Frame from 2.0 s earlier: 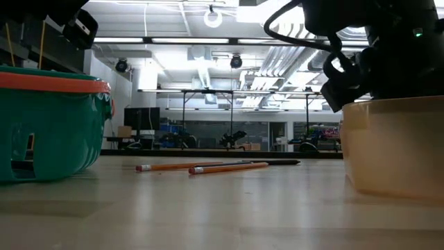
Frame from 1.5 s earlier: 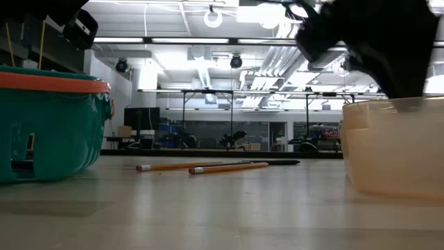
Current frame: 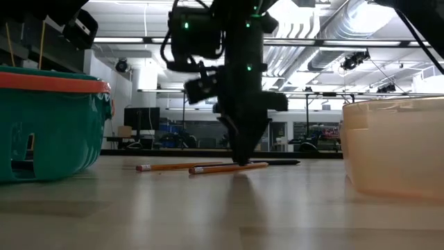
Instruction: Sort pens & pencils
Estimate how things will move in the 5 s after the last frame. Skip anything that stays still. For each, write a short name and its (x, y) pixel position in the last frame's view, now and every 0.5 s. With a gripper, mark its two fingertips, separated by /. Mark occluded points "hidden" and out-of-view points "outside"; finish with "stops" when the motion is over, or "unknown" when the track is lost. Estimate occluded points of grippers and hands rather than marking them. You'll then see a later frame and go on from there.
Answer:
orange pencil: (229, 168) (230, 167) (231, 168) (232, 168) (234, 168) (237, 169) (239, 169) (238, 128) (257, 91) (315, 76) hidden
robot's right gripper: (240, 165)/(235, 161) (245, 168)/(239, 163) (242, 168)/(237, 164) (244, 170)/(239, 168) (248, 171)/(243, 168) (244, 182)/(241, 180) (246, 183)/(245, 183) (239, 133)/(239, 133) (257, 89)/(257, 89) (307, 78)/(307, 78) (403, 88)/(403, 88)

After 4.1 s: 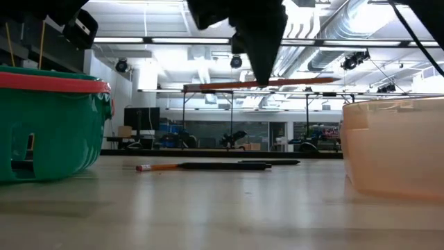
orange pencil: (262, 83) (328, 74) hidden hidden hidden hidden hidden hidden hidden hidden hidden
robot's right gripper: (264, 85)/(264, 85) (330, 78)/(330, 78) (425, 92)/(425, 92) outside outside (311, 70)/(309, 75) (253, 123)/(254, 124) (200, 112)/(202, 113) (203, 154)/(204, 153) (206, 158)/(205, 155) (204, 158)/(202, 154)

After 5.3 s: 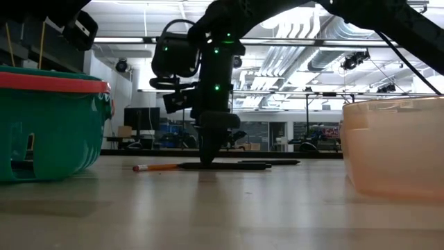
orange pencil: (179, 166) (178, 166) (178, 164) (209, 138) (246, 115) (311, 103) (376, 91) hidden hidden hidden (434, 190)
robot's right gripper: (204, 168)/(202, 164) (204, 170)/(203, 168) (208, 170)/(208, 170) (229, 140)/(229, 140) (267, 109)/(267, 109) (312, 79)/(312, 79) (407, 87)/(407, 87) outside outside (429, 92)/(424, 96) (335, 79)/(334, 81)

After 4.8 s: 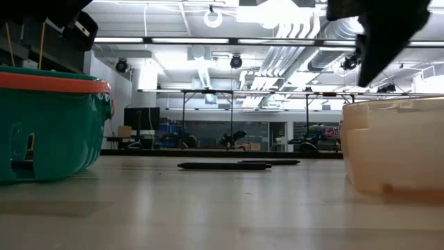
robot's left gripper: outside outside outside outside outside outside outside (165, 7)/(165, 1) (202, 67)/(204, 62) (209, 123)/(211, 122) (215, 155)/(216, 156)
robot's right gripper: (362, 83)/(360, 87) (288, 64)/(288, 66) (294, 46)/(294, 46) (332, 68)/(332, 68) (336, 48)/(336, 48) (341, 41)/(341, 41) (341, 68)/(341, 68) (342, 71)/(342, 71) (342, 71)/(342, 71) (342, 75)/(342, 75) (343, 87)/(343, 87)

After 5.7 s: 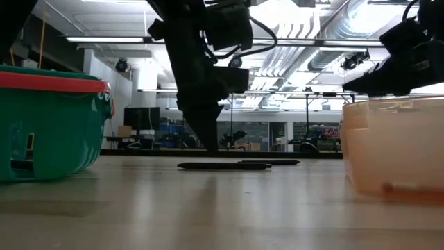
black pen: (224, 166) (228, 167) (231, 167) (230, 166) (230, 146) (202, 77) (144, 46) (99, 54) hidden hidden hidden
robot's left gripper: (215, 154)/(215, 156) (219, 166)/(220, 168) (218, 169)/(219, 170) (218, 168)/(218, 169) (219, 147)/(219, 147) (196, 78)/(196, 78) (132, 53)/(132, 53) (55, 63)/(53, 63) (33, 104)/(31, 104) (41, 102)/(39, 103) (45, 101)/(42, 102)
robot's right gripper: (343, 88)/(343, 88) (338, 39)/(338, 39) (354, 17)/(354, 17) (361, 14)/(361, 14) (362, 23)/(362, 23) stops

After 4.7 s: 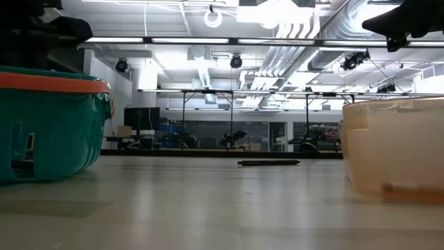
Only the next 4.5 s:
green basket with orange handle: (49, 125) (49, 125) (49, 125) (48, 113) (51, 123) stops
robot's left gripper: (45, 101)/(40, 102) (43, 101)/(38, 102) (44, 104)/(39, 105) (39, 132)/(34, 133) (47, 126)/(37, 130) (73, 78)/(54, 84) (158, 65)/(153, 69) (224, 110)/(227, 110) (252, 143)/(258, 145) (260, 147)/(268, 148)

